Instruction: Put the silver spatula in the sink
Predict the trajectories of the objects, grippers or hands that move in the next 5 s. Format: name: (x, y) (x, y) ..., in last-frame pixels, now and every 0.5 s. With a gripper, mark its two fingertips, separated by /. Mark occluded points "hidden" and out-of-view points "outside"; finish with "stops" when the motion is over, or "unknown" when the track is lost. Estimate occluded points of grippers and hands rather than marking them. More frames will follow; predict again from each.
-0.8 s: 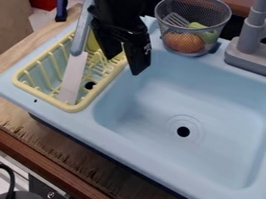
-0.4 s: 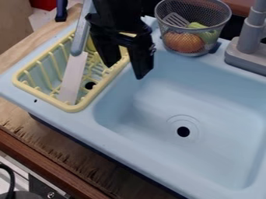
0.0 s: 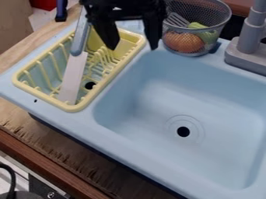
silver spatula with green handle: (190, 27) (190, 27) (190, 27) (190, 27) (190, 27) (190, 27) (190, 27) (190, 27) (188, 27) (189, 19) (191, 6)
black robot gripper: (113, 49)/(154, 49) outside (165, 4)/(197, 0) (175, 16)/(205, 2) (188, 28)/(212, 10) (191, 36)/(212, 19) (192, 41)/(211, 26) (193, 42)/(206, 30) (193, 42)/(202, 32) (192, 32)/(202, 23) (192, 17)/(204, 9)

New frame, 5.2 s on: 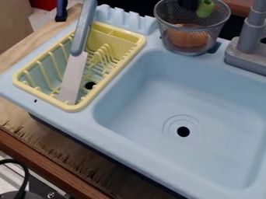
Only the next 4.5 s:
silver spatula with green handle: (192, 1) (183, 25) (175, 49) (196, 94) (228, 109) (218, 110) (202, 116) (195, 118) stops
black robot gripper: (192, 11)/(205, 3) (177, 39)/(192, 32) (162, 68)/(180, 61) (185, 108)/(207, 107) (217, 120)/(238, 125) (205, 121)/(226, 127) (181, 125)/(212, 133) (172, 118)/(216, 128) (180, 107)/(227, 115) (182, 110)/(228, 123)

